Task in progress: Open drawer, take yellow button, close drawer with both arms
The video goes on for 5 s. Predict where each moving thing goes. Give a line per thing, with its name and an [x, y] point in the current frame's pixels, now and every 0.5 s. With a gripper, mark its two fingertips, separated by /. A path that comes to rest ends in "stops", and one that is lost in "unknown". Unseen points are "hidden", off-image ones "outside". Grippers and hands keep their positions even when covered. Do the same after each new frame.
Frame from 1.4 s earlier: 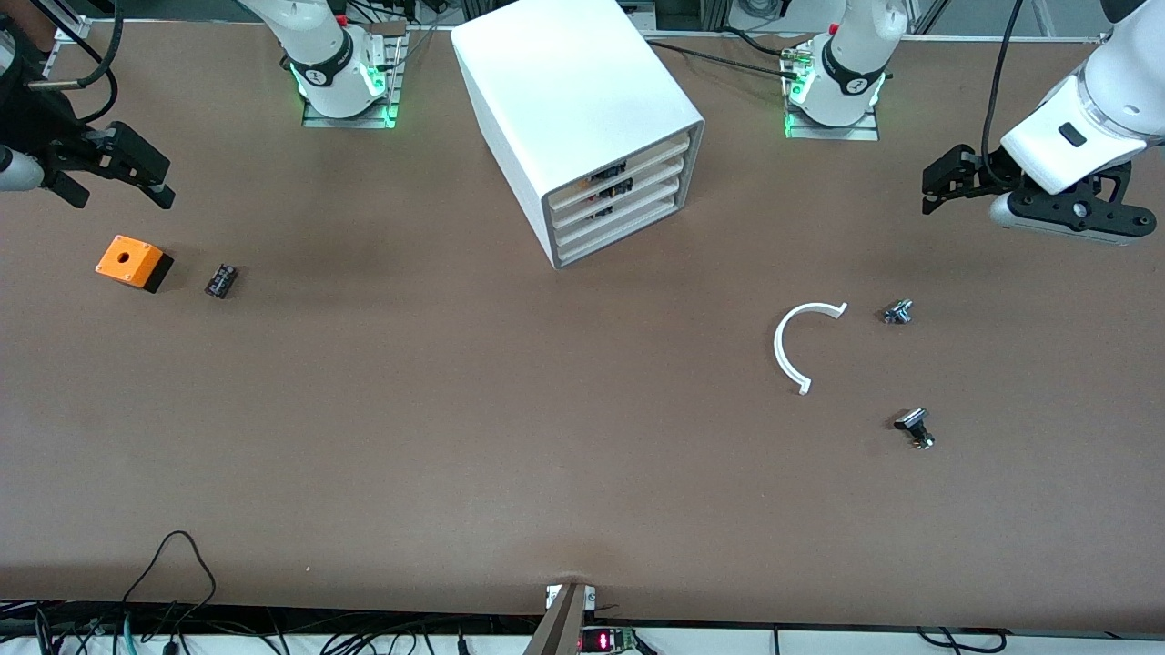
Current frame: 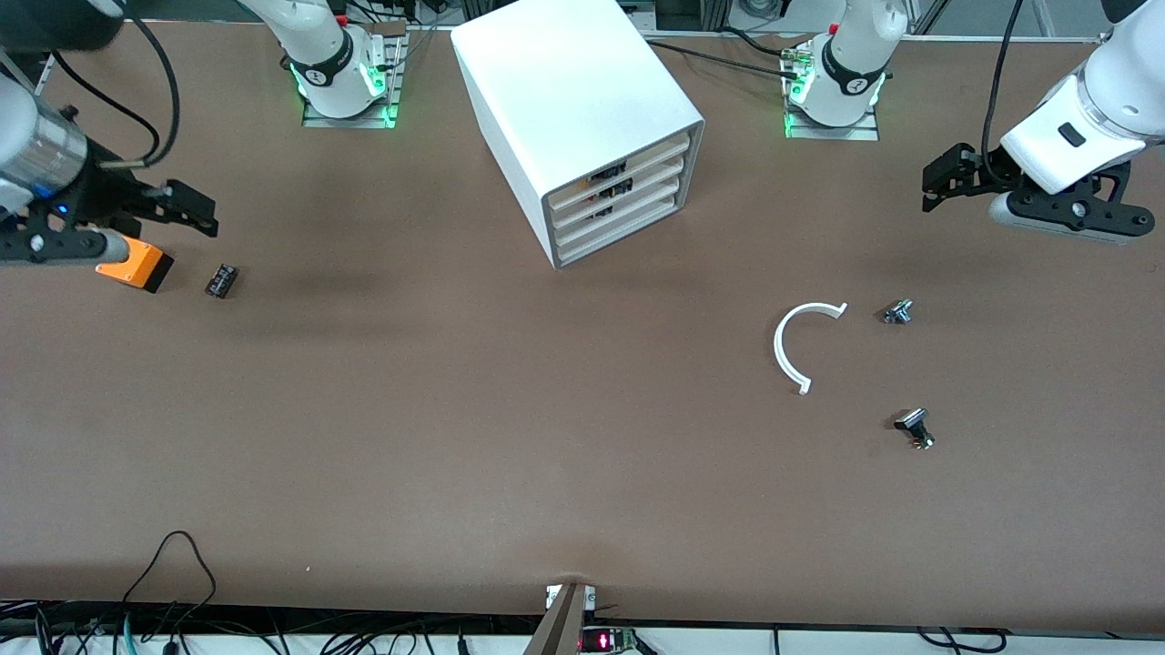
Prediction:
white top drawer: [582, 113] [582, 113] [582, 113] [582, 113] [582, 113] [582, 113] [582, 113] [582, 113] [587, 120] [619, 169] [648, 211]
yellow button with black body: [603, 173] [603, 173] [603, 173] [603, 173] [603, 173] [603, 173] [603, 173] [603, 173] [605, 177] [640, 224] [673, 269]
robot's left gripper: [926, 206]/[1000, 219] [920, 194]/[993, 207] [877, 175]/[943, 194] [768, 151]/[813, 179] [714, 182]/[736, 222] [673, 182]/[684, 215] [661, 167]/[668, 196] [637, 151]/[642, 169] [639, 158]/[640, 164] [675, 207]/[677, 212] [711, 253]/[713, 260]
robot's right gripper: [140, 231]/[211, 230] [184, 273]/[248, 271] [231, 300]/[292, 297] [290, 301]/[349, 304] [345, 287]/[402, 301] [382, 272]/[436, 294] [402, 266]/[455, 292] [431, 265]/[482, 294] [442, 273]/[491, 306] [486, 265]/[529, 305] [564, 242]/[600, 286]

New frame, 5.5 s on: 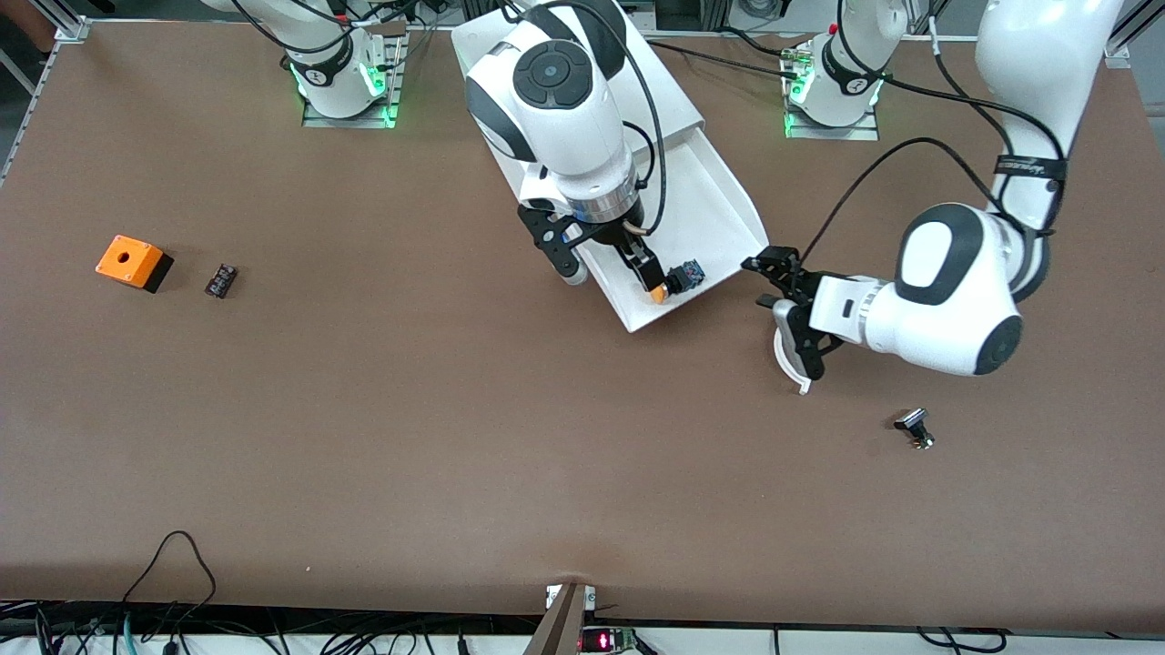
white top drawer: [653, 220] [653, 220] [653, 220] [653, 220] [653, 220] [653, 220] [653, 220] [632, 187] [606, 149] [594, 130] [589, 122]
yellow button with black body: [679, 280] [679, 280] [679, 280] [667, 284] [648, 290] [592, 302] [468, 321] [358, 334] [269, 345] stops
robot's left gripper: [743, 265]/[756, 297] [816, 278]/[856, 319] [846, 302]/[899, 346] [848, 313]/[904, 352] [814, 316]/[876, 337] [773, 358]/[832, 353] [700, 340]/[752, 322] [655, 292]/[706, 274] [629, 244]/[680, 231] [614, 220]/[665, 208] [602, 203]/[652, 193]
robot's right gripper: [616, 243]/[649, 285] [655, 258]/[682, 300] [668, 264]/[690, 301] [678, 274]/[689, 292] [654, 280]/[664, 300] [598, 285]/[612, 305] [465, 308]/[487, 322] [324, 327]/[349, 332] [260, 334]/[284, 338] [251, 345]/[273, 347] [253, 339]/[274, 340]

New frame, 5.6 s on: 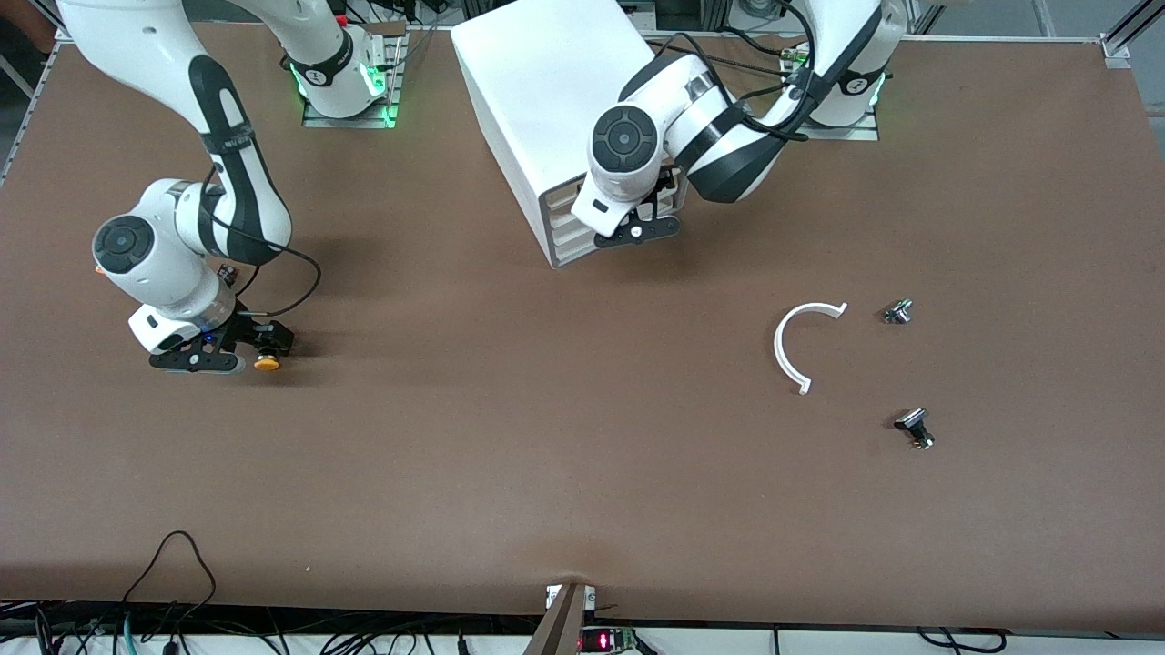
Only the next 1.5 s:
robot's left gripper: [599, 200]/[650, 189] [679, 249]/[735, 238] [785, 218]/[854, 223] [893, 213]/[964, 227]
robot's right gripper: [232, 349]/[282, 351] [222, 346]/[276, 345] [188, 320]/[247, 317] [113, 258]/[182, 254]

